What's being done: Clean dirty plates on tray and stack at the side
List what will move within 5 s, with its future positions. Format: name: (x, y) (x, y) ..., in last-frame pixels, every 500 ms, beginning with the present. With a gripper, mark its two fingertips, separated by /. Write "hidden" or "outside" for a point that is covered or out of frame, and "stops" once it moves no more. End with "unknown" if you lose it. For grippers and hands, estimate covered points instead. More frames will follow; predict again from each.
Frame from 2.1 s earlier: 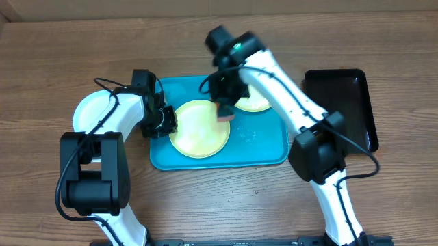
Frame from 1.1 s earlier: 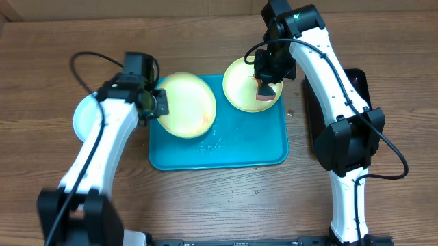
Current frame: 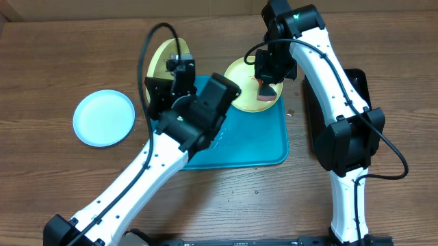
yellow plate: (168, 73) (162, 68) (181, 79) (164, 95) (112, 107) (105, 114) stops
orange and green sponge: (266, 90) (266, 90) (266, 91) (266, 91) (266, 90) (266, 90) (266, 90) (266, 90) (285, 87) (310, 83) (308, 84)
robot's left gripper: (147, 80)/(147, 80) (144, 77)/(144, 77) (159, 83)/(159, 83) (128, 102)/(128, 102) (80, 129)/(80, 129) (85, 135)/(85, 135) (84, 141)/(87, 138) (80, 127)/(91, 118) (160, 76)/(174, 73) (228, 87)/(244, 85) (228, 102)/(237, 99)
robot's right gripper: (265, 83)/(265, 83) (265, 83)/(265, 83) (265, 83)/(265, 83) (265, 83)/(265, 83) (265, 82)/(265, 82) (265, 82)/(265, 82) (265, 83)/(265, 83) (265, 83)/(265, 83) (273, 80)/(273, 80) (311, 77)/(311, 77) (309, 77)/(309, 77)

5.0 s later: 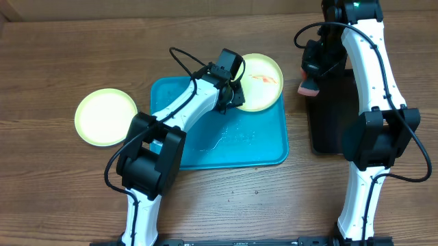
yellow plate: (255, 82) (242, 91) (230, 100) (218, 109) (216, 110) (216, 110) (216, 110) (217, 110) (220, 107) (219, 109) (215, 112)
orange and green sponge: (308, 84) (293, 88) (277, 92) (262, 96) (264, 98) (264, 98) (264, 97) (264, 96) (264, 96) (263, 95) (253, 98)
robot's left gripper: (228, 102)/(237, 99) (231, 103)/(231, 103) (200, 106)/(201, 106) (185, 109)/(188, 110) (169, 91)/(178, 90) (170, 109)/(186, 102) (182, 119)/(192, 113) (188, 117)/(196, 113) (188, 114)/(194, 112) (187, 115)/(191, 114) (183, 118)/(183, 118)
robot's right gripper: (309, 77)/(309, 77) (309, 78)/(309, 78) (295, 81)/(295, 81) (261, 88)/(261, 88) (262, 89)/(263, 89) (262, 89)/(263, 90) (262, 88)/(262, 88) (262, 88)/(262, 88) (262, 88)/(262, 88) (261, 88)/(262, 88) (252, 84)/(253, 84)

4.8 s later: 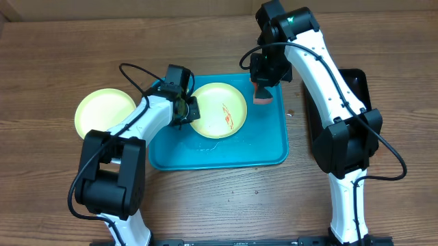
yellow plate: (218, 111) (210, 113) (211, 116) stops
orange and green sponge: (262, 94) (240, 104) (235, 116) (228, 122) (222, 122) (217, 131) (229, 119) (218, 122) (210, 129) (232, 120) (223, 116)
robot's left gripper: (188, 116)/(188, 116) (182, 121)/(182, 121) (183, 126)/(183, 126) stops
robot's right gripper: (259, 85)/(260, 85) (237, 96)/(238, 96) (231, 109)/(232, 109) (224, 115)/(225, 115) (216, 116)/(217, 116) (216, 123)/(216, 123) (230, 111)/(230, 110) (214, 114)/(214, 114) (201, 126)/(201, 126) (235, 110)/(235, 110) (216, 112)/(216, 112)

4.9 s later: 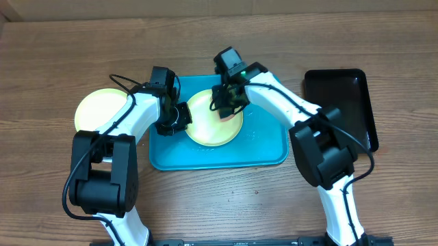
orange and green sponge: (226, 111) (212, 132) (225, 122) (229, 113) (214, 126) (223, 117) (221, 120) (227, 126) (226, 114) (245, 90) (264, 78)
robot's right gripper: (220, 106)/(220, 106) (204, 133)/(204, 133) (221, 119)/(221, 119) (228, 104)/(228, 104) (208, 121)/(208, 121) (230, 113)/(230, 113) (214, 114)/(214, 114) (227, 122)/(227, 122) (218, 102)/(220, 101) (239, 86)/(239, 86) (261, 68)/(261, 68)

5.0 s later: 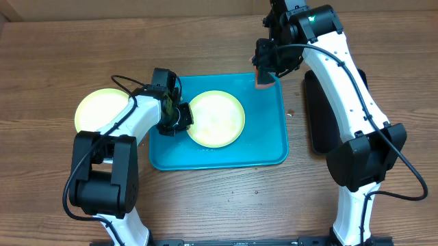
yellow plate: (216, 119) (202, 100) (196, 106) (182, 95) (177, 82) (200, 93) (193, 101) (130, 106) (107, 111) (106, 116) (106, 117)
orange and green sponge: (264, 78) (265, 80) (266, 79) (266, 80) (267, 80) (267, 81) (267, 82) (268, 82) (268, 82) (268, 82) (310, 81)
robot's left gripper: (188, 127)/(188, 127) (171, 100)/(171, 100) (168, 100)/(168, 100) (158, 93)/(158, 93) (160, 81)/(160, 81) (168, 83)/(168, 83) (169, 103)/(170, 103) (97, 118)/(97, 118) (82, 129)/(82, 129) (73, 142)/(89, 125) (72, 107)/(91, 94)
robot's right gripper: (261, 68)/(261, 68) (261, 70)/(262, 70) (263, 69)/(263, 69) (263, 70)/(263, 70) (263, 71)/(263, 71) (263, 71)/(263, 71) (264, 71)/(264, 71) (264, 72)/(264, 72) (264, 72)/(264, 72) (264, 72)/(264, 72) (306, 72)/(306, 72)

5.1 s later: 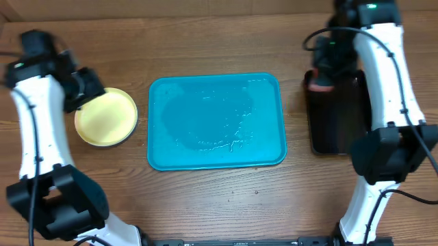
orange and green sponge: (320, 81) (337, 104) (342, 113) stops
robot's left gripper: (87, 100)/(107, 89) (147, 77)/(173, 75) (154, 77)/(181, 76) stops
robot's right gripper: (323, 72)/(324, 72) (347, 96)/(348, 97) (337, 108)/(345, 107) (325, 66)/(359, 65) (317, 55)/(359, 52) (333, 63)/(379, 65) (333, 56)/(382, 53) (328, 66)/(376, 57) (318, 120)/(359, 113) (315, 135)/(352, 129) (308, 141)/(343, 137)

